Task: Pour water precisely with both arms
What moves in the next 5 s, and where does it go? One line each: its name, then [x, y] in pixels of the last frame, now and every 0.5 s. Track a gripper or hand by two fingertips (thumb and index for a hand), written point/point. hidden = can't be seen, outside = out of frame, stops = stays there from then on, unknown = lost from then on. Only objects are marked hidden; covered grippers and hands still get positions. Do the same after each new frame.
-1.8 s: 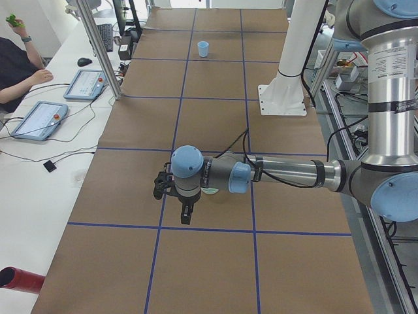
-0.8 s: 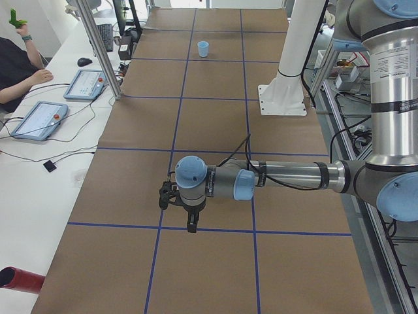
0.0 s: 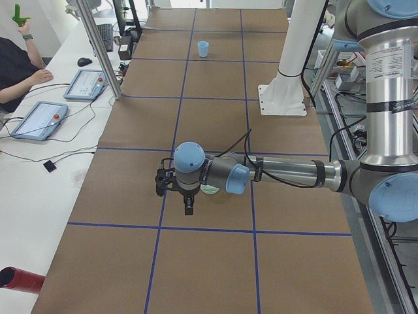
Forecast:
pale green bowl: [210, 185] [210, 185] [210, 185] [210, 185] [208, 180] [205, 174] [199, 146] [193, 117] [186, 89] [188, 92] [190, 95]
robot's left gripper: [190, 207]/[190, 185] [204, 197]/[202, 177] [210, 199]/[209, 181] [211, 199]/[210, 182] [209, 193]/[209, 188] [208, 182]/[208, 181] [194, 152]/[194, 152] [187, 111]/[187, 111] [193, 95]/[193, 94] [194, 98]/[194, 97] [195, 99]/[194, 98]

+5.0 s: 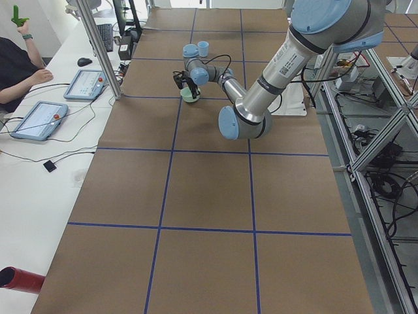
robot's left gripper: [195, 99]/[194, 98] [196, 97]/[191, 89] [195, 94]/[189, 83] [196, 95]/[190, 84] [196, 100]/[189, 88] [195, 102]/[189, 91] stops
robot's right gripper: [202, 5]/[203, 1] [200, 5]/[200, 0] [200, 5]/[201, 2] [203, 16]/[204, 10] [210, 33]/[213, 26] [212, 42]/[215, 34] [210, 47]/[213, 40] [210, 49]/[212, 41] [211, 51]/[213, 43] [210, 55]/[211, 47] [208, 56]/[208, 47]

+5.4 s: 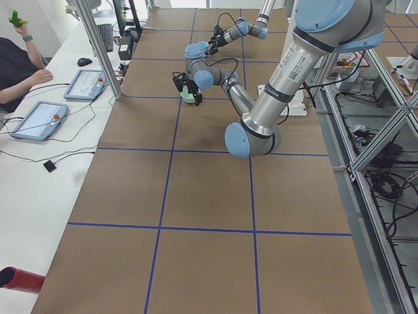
light blue cup: [203, 49] [203, 49] [203, 48] [199, 47] [195, 47] [191, 48] [186, 49] [188, 55] [193, 63] [192, 70] [192, 76]
hand on the left: [15, 26]/[20, 22] [15, 26]/[20, 22] [15, 25]/[20, 22] [15, 25]/[20, 21] [14, 25]/[19, 21] [12, 26]/[16, 22] [10, 27]/[14, 23] [9, 26]/[12, 22] [8, 25]/[11, 21] stops
robot's left gripper: [197, 105]/[191, 94] [197, 106]/[191, 95] [197, 106]/[191, 95] [197, 105]/[191, 94] [197, 104]/[191, 93] [195, 104]/[190, 92] [191, 117]/[188, 104] [190, 122]/[187, 108] [188, 129]/[186, 115] [186, 134]/[185, 120] [185, 137]/[183, 122]
robot's right gripper: [206, 53]/[206, 45] [204, 53]/[205, 44] [201, 55]/[202, 46] [198, 53]/[199, 44] [194, 50]/[194, 43] [188, 50]/[187, 43] [185, 55]/[180, 48] [188, 62]/[182, 56] [198, 72]/[191, 67] [202, 75]/[194, 69] [199, 83]/[191, 77]

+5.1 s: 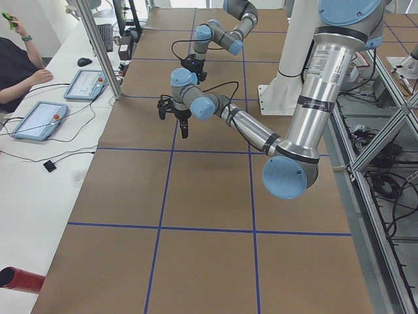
light blue cup: [192, 78] hidden hidden hidden [193, 82] [190, 69] [186, 47] [181, 25] [184, 21] [188, 19] [192, 19]
reacher stick with green handle: [20, 37] [20, 37] [20, 37] [20, 37] [20, 37] [20, 36] [22, 36] [23, 35] [20, 32] [16, 27] [12, 23]
hand on the left: [10, 23]/[10, 18] [11, 23]/[11, 17] [11, 22]/[11, 16] [11, 23]/[11, 16] [10, 23]/[11, 17] [11, 24]/[12, 18] [14, 24]/[14, 18] [17, 24]/[16, 18] [15, 32]/[14, 28] [13, 41]/[12, 41] [11, 48]/[9, 51]
hand on the right: [48, 71]/[53, 77] [48, 71]/[53, 77] [48, 71]/[53, 77] [48, 71]/[53, 77] [48, 71]/[53, 77] [48, 71]/[53, 77] [48, 71]/[52, 77] [47, 71]/[52, 77] [38, 67]/[43, 71] [28, 63]/[33, 65] [19, 59]/[25, 60]
robot's right gripper: [199, 84]/[191, 78] [199, 84]/[190, 78] [200, 81]/[190, 76] [200, 80]/[190, 76] [199, 83]/[189, 78] [196, 71]/[187, 65] [189, 51]/[183, 44] [180, 31]/[179, 24] [182, 21]/[183, 15] [184, 15]/[186, 10] [188, 21]/[191, 16]

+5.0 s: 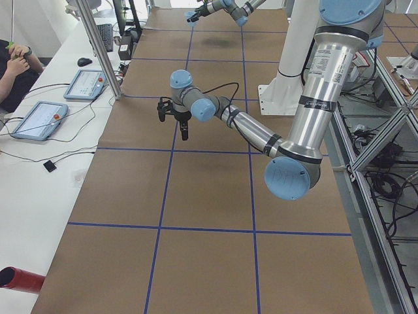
light blue cup: [191, 18] [197, 24] [202, 29] [205, 33] stops
reacher stick with green handle: [12, 23] [16, 25] [21, 27] [21, 21] [17, 12] [20, 21] [23, 26] [24, 22] [24, 19] stops
hand on the left: [11, 49]/[9, 52] [15, 39]/[13, 39] [19, 29]/[18, 25] [20, 24]/[19, 19] [19, 24]/[19, 20] [22, 25]/[22, 19] [23, 25]/[24, 19] stops
hand on the right: [18, 58]/[24, 60] [24, 64]/[29, 66] [30, 69]/[35, 73] [33, 72]/[37, 76] stops
robot's left gripper: [185, 140]/[183, 125] [185, 140]/[183, 125] [185, 141]/[183, 126] [185, 141]/[183, 126] [185, 141]/[184, 127] [185, 141]/[183, 127] [185, 141]/[184, 127] [185, 140]/[184, 125] [184, 128]/[182, 113] [188, 102]/[185, 89] [189, 100]/[186, 88]
robot's right gripper: [188, 21]/[190, 15] [197, 29]/[199, 24] [202, 34]/[204, 29] [203, 35]/[204, 30] [203, 36]/[205, 31] [203, 37]/[205, 31] [204, 36]/[206, 28] [205, 29]/[206, 21] [199, 21]/[199, 12] [191, 13]/[191, 6] [189, 9]/[189, 3]

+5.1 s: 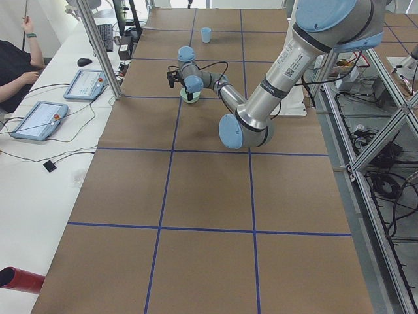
pale green bowl: [190, 95] [188, 93] [185, 91] [183, 90] [185, 111] [188, 133] [200, 142] [212, 152] [221, 159] [223, 163] [225, 166]
reacher stick with green handle: [25, 18] [28, 21] [31, 23] [33, 26] [34, 27] [34, 27] [33, 27] [32, 27] [30, 27] stops
robot's left gripper: [190, 100]/[187, 88] [193, 104]/[190, 92] [193, 105]/[192, 98] [189, 99]/[188, 98] [179, 101]/[179, 101] [191, 139]/[191, 139] [206, 161]/[206, 160] [220, 163]/[220, 162] [226, 168]/[225, 168] [228, 172]/[227, 167] [227, 172]/[225, 156]

